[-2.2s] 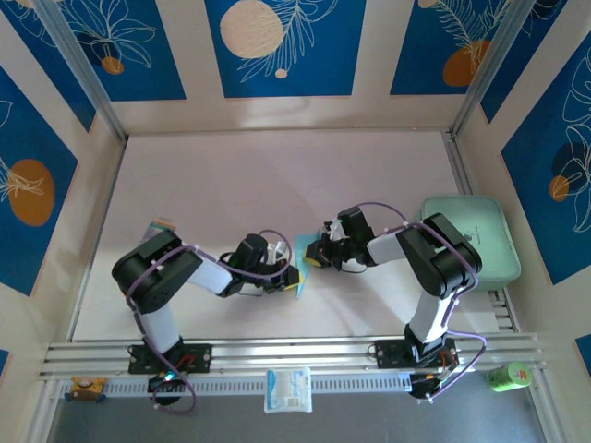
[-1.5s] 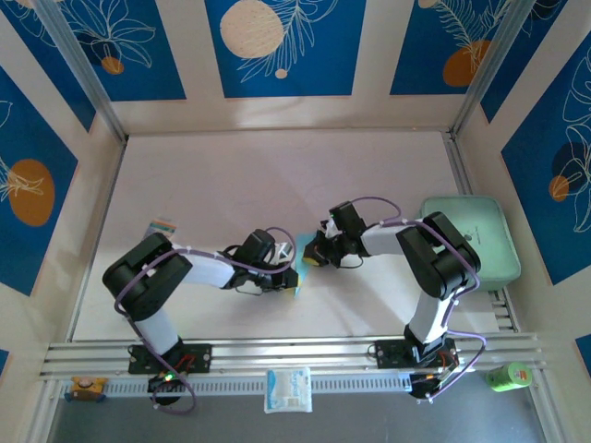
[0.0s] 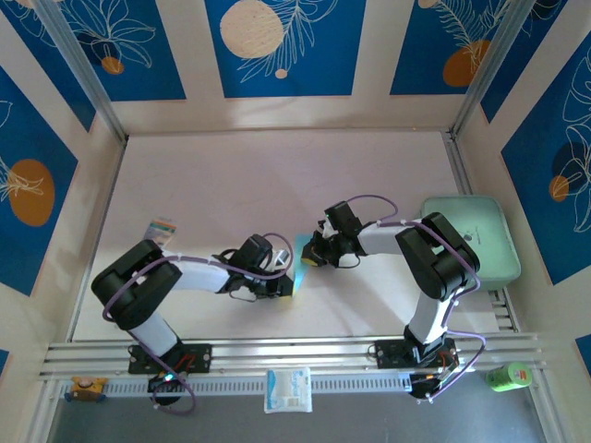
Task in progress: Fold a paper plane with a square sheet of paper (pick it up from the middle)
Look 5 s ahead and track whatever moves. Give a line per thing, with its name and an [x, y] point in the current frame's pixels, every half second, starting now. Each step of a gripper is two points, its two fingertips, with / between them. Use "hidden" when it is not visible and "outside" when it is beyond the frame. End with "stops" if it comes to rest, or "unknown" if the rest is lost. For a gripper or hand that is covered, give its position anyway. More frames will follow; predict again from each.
robot's left gripper: [293, 295]/[294, 294] [286, 299]/[288, 299] [311, 277]/[311, 277] [306, 283]/[307, 282] [300, 289]/[300, 289] [289, 299]/[290, 299] [304, 272]/[304, 272] [300, 274]/[300, 273] [298, 279]/[298, 279] stops

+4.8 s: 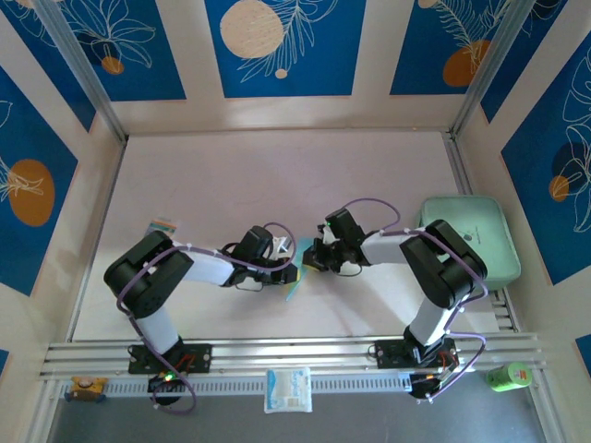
robot's left gripper: [298, 279]/[298, 279] [298, 279]/[298, 279] [298, 279]/[298, 279] [298, 279]/[298, 279] [298, 279]/[298, 279] [298, 279]/[298, 279] [297, 279]/[298, 279] [292, 286]/[293, 286] [291, 294]/[292, 294] stops
robot's right gripper: [304, 262]/[305, 263] [310, 255]/[312, 256] [313, 250]/[315, 251] [308, 256]/[310, 257] [322, 240]/[324, 241] [322, 223]/[324, 224] [304, 263]/[304, 264] [305, 266]/[306, 266] [306, 265]/[306, 265] [293, 274]/[293, 274] [302, 269]/[302, 269]

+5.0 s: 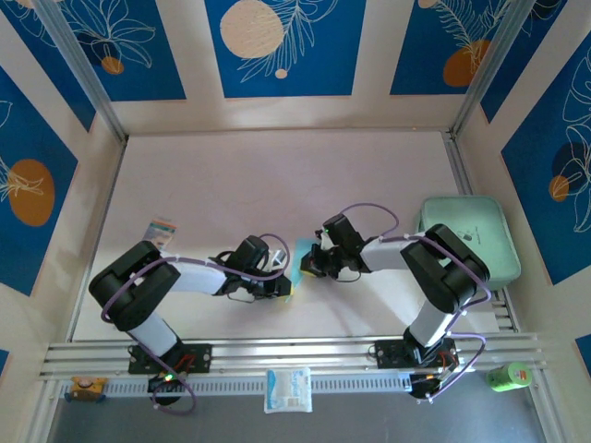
robot's left gripper: [292, 293]/[292, 293] [292, 293]/[292, 293] [292, 293]/[292, 293] [291, 293]/[292, 293] [304, 273]/[305, 273] [300, 285]/[300, 285] [284, 302]/[284, 301] [275, 273]/[279, 272] [282, 274]/[286, 273] [285, 278]/[290, 276] [290, 279]/[294, 278]
robot's right gripper: [302, 268]/[302, 268] [318, 251]/[318, 251] [325, 239]/[326, 240] [309, 254]/[309, 254] [309, 258]/[309, 258] [310, 258]/[310, 258] [310, 257]/[311, 257] [309, 251]/[312, 253] [307, 268]/[312, 271] [306, 272]/[310, 274] [306, 274]/[308, 275]

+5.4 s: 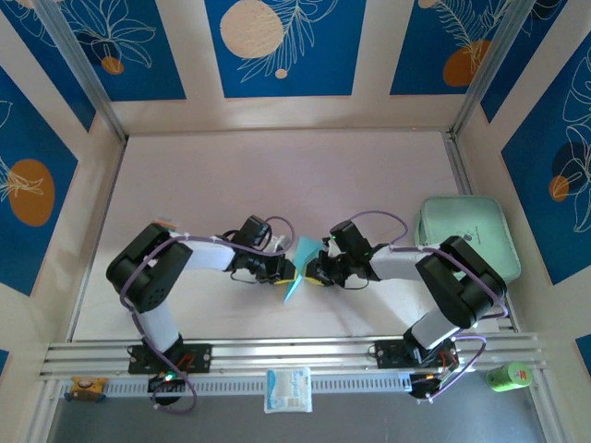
light blue paper plane: [303, 262] [292, 257] [269, 249] [269, 252] [269, 254] [271, 256] [272, 255] [274, 254] [278, 250] stops
robot's left gripper: [294, 280]/[297, 280] [292, 269]/[293, 269] [267, 266]/[268, 266] [265, 269]/[266, 269] [266, 270]/[266, 270] [265, 271]/[268, 271] [264, 273]/[269, 273] [265, 271]/[272, 271] [268, 268]/[279, 268] [270, 267]/[285, 267] [274, 262]/[289, 262]
robot's right gripper: [306, 276]/[309, 278] [312, 269]/[315, 271] [316, 269]/[319, 271] [314, 268]/[317, 270] [313, 268]/[316, 269] [313, 268]/[316, 269] [313, 267]/[316, 269] [314, 265]/[317, 267] [323, 264]/[326, 266] [327, 263]/[330, 266] [331, 261]/[334, 264]

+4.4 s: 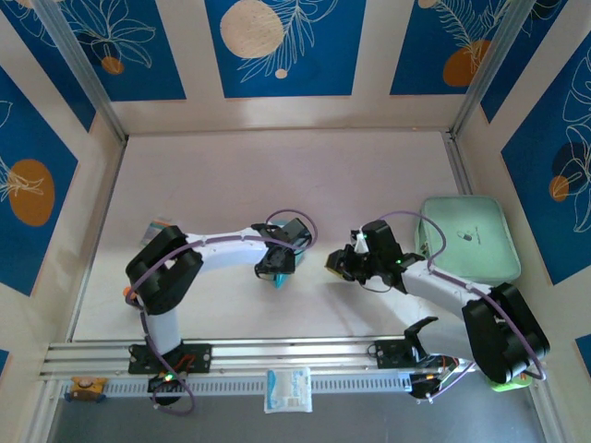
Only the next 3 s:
robot's left gripper: [270, 267]/[285, 267] [274, 264]/[289, 264] [249, 241]/[270, 239] [169, 228]/[202, 224] [172, 219]/[205, 220] [173, 212]/[205, 214] [174, 211]/[206, 213]
robot's right gripper: [327, 264]/[330, 267] [329, 261]/[332, 264] [349, 232]/[359, 237] [374, 216]/[393, 217] [382, 211]/[401, 211] [375, 207]/[405, 207] [375, 207]/[405, 207]

